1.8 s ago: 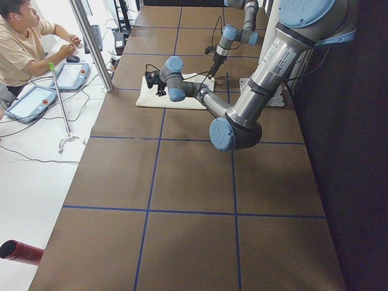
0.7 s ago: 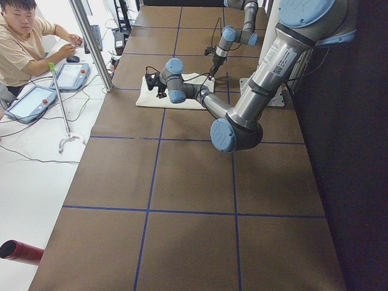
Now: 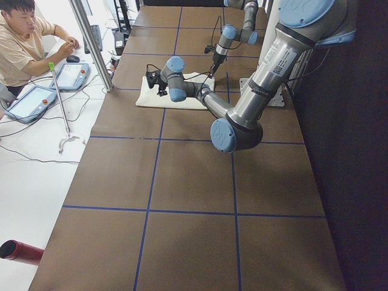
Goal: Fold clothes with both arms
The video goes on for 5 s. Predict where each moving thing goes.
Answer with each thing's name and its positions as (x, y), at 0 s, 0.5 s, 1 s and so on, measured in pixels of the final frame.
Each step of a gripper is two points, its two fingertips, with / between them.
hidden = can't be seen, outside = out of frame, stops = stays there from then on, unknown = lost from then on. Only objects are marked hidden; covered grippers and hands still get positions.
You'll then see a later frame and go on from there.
cream white shirt: (176, 92) (180, 89) (182, 88) (182, 88) (183, 88) (184, 87) (191, 85) (200, 81) (196, 81) (192, 81) (190, 81)
robot's left gripper: (159, 94)/(156, 85) (188, 89)/(185, 80) (209, 101)/(205, 93) (218, 105)/(214, 99) (220, 106)/(217, 102) (219, 102)/(219, 102) (225, 91)/(224, 91) (229, 78)/(228, 77) (205, 76)/(204, 76) (188, 78)/(188, 78) (180, 81)/(179, 80)
robot's right gripper: (210, 78)/(210, 78) (212, 71)/(212, 71) (212, 69)/(212, 69) (212, 69)/(212, 69) (212, 69)/(212, 69) (212, 69)/(212, 69) (227, 65)/(228, 65) (228, 52)/(228, 52) (216, 53)/(216, 52) (202, 57)/(202, 57) (191, 60)/(191, 60)

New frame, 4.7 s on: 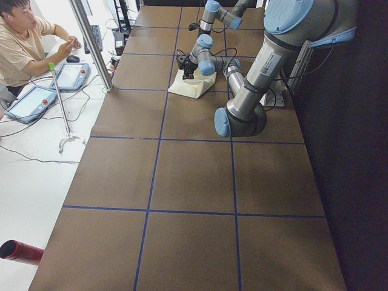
robot's left gripper: (184, 79)/(184, 78) (177, 82)/(177, 81) (172, 86)/(171, 80) (182, 89)/(182, 89) (195, 87)/(195, 87) (200, 87)/(200, 87) (211, 86)/(211, 86) (206, 76)/(206, 76) (200, 75)/(200, 75) (197, 81)/(197, 81) (196, 87)/(196, 87)
robot's right gripper: (197, 58)/(197, 57) (188, 61)/(189, 61) (182, 62)/(183, 61) (180, 62)/(180, 62) stops

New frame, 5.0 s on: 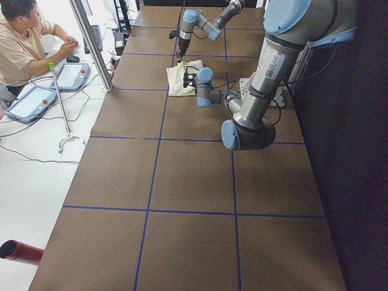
robot's left gripper: (196, 87)/(196, 87) (197, 88)/(197, 88) (203, 87)/(203, 87) (205, 92)/(205, 87) (205, 92)/(205, 85) (205, 90)/(205, 84) (204, 88)/(204, 84) (205, 87)/(205, 87) (207, 89)/(207, 89) (208, 89)/(208, 89) (202, 89)/(202, 81)

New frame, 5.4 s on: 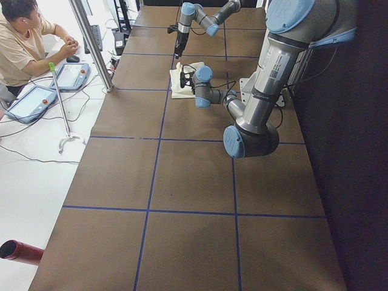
robot's left gripper: (192, 89)/(192, 83) (184, 91)/(184, 85) (179, 94)/(179, 89) (178, 93)/(178, 89) (177, 89)/(177, 89) (178, 88)/(178, 88) (176, 92)/(176, 91) (172, 96)/(172, 93) (165, 113)/(166, 103) (149, 144)/(154, 133) (124, 183)/(133, 172)
robot's right gripper: (177, 59)/(180, 57) (179, 52)/(182, 50) (180, 52)/(182, 50) (180, 52)/(182, 50) (180, 52)/(182, 50) (180, 52)/(182, 50) (180, 53)/(182, 51) (179, 53)/(182, 51) (178, 49)/(181, 47) (175, 29)/(178, 25) (179, 6)/(180, 1)

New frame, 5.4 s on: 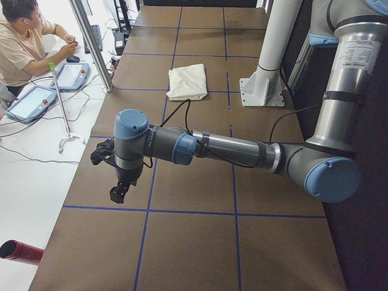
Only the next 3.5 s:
robot's left gripper: (123, 202)/(134, 187) (155, 216)/(164, 193) (160, 215)/(169, 192) (167, 209)/(177, 188) (179, 203)/(186, 182) (185, 204)/(190, 182) (176, 213)/(183, 190) (169, 220)/(178, 197)

